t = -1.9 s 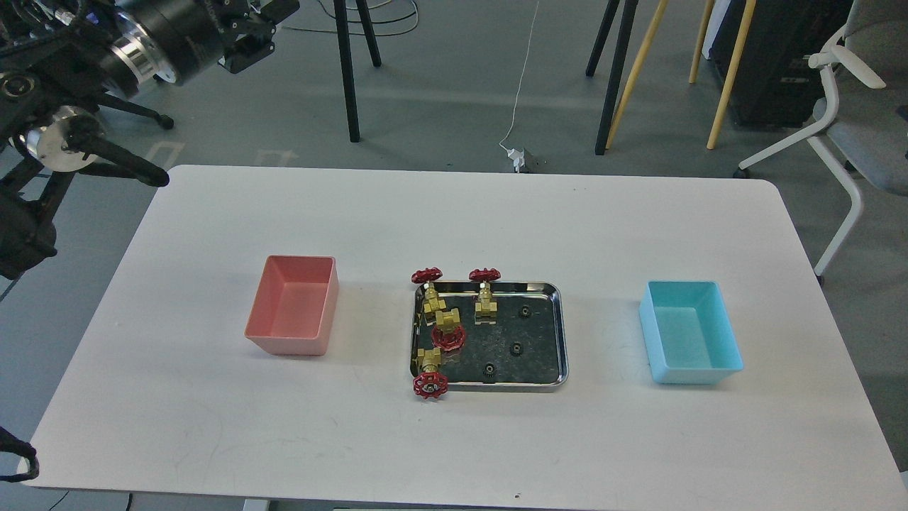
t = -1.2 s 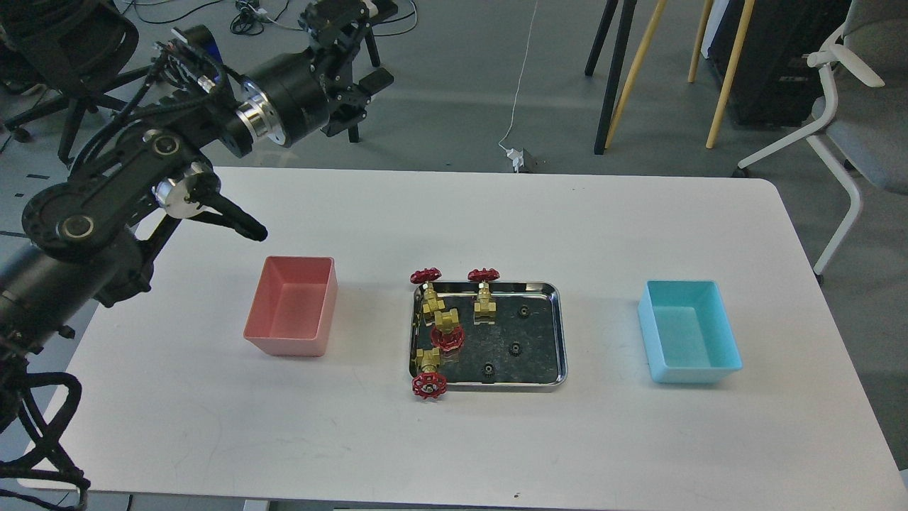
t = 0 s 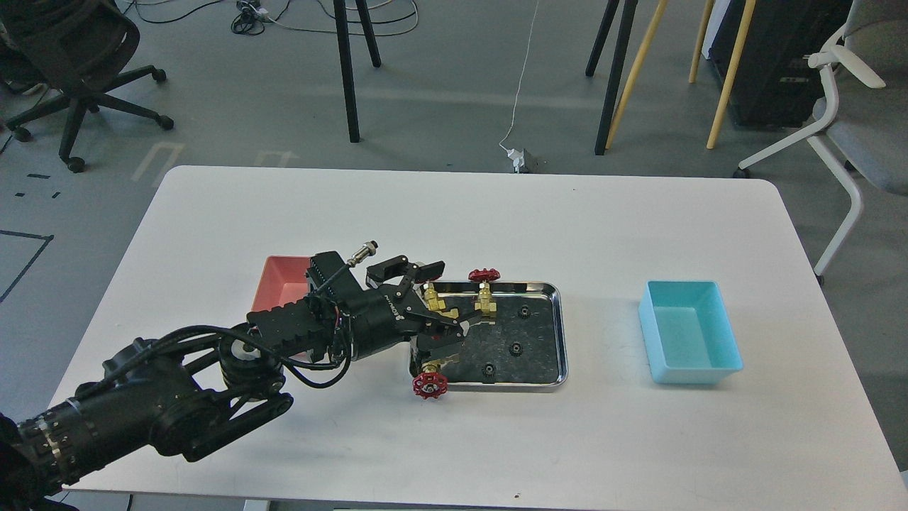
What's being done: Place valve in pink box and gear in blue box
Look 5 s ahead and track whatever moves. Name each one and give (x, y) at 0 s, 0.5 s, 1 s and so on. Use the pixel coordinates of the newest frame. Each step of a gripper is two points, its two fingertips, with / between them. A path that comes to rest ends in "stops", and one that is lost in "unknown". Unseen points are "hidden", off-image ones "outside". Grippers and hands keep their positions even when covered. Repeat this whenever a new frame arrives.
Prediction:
brass valve with red handwheel: (447, 331) (447, 331) (447, 331) (446, 327) (398, 303) (333, 273) (289, 268) (306, 298) stops
robot's left gripper: (472, 315)/(437, 272) (467, 331)/(433, 293) (463, 336)/(433, 303) (451, 322)/(439, 309) (452, 320)/(447, 315) (389, 245)/(382, 240) (279, 270)/(271, 266) (301, 284)/(280, 273) (312, 258)/(266, 242) outside/(167, 4) outside
robot's right gripper: outside outside outside outside outside outside outside outside outside (907, 104)/(902, 159) (592, 240)/(627, 229)

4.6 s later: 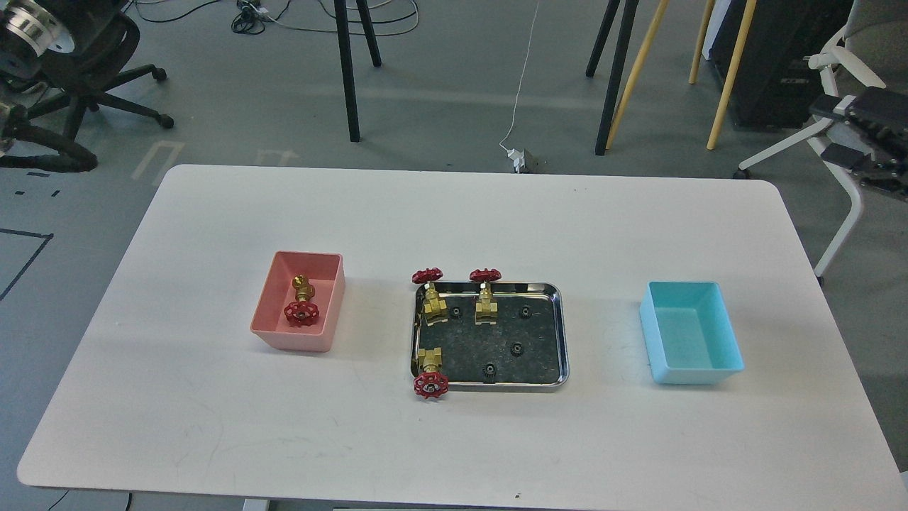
small black gear: (515, 348) (515, 348) (515, 348) hidden hidden (514, 355) (514, 356) (515, 356) (528, 355) (600, 346) (672, 337)
robot's right gripper: (800, 107)/(812, 149) (557, 271)/(592, 251) (484, 337)/(516, 302) (485, 358)/(513, 327) (501, 356)/(523, 330) (510, 352)/(526, 332) (511, 347)/(521, 334) (512, 349)/(523, 336) (515, 340)/(516, 339) (506, 299)/(507, 298) (677, 270)/(678, 269)

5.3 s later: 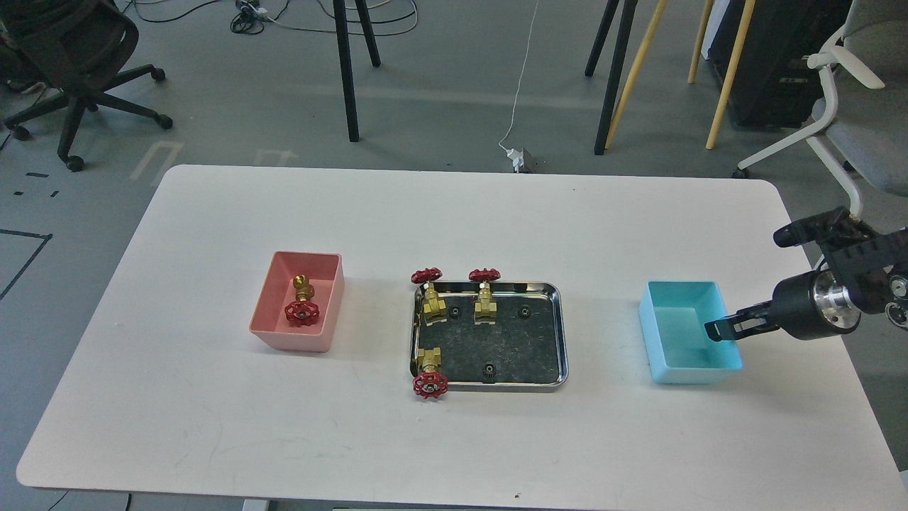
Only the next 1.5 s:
small black gear: (712, 332) (691, 317) (683, 309) (684, 311)
robot's right gripper: (710, 325)/(711, 325) (664, 298)/(702, 290) (696, 97)/(723, 128) unknown

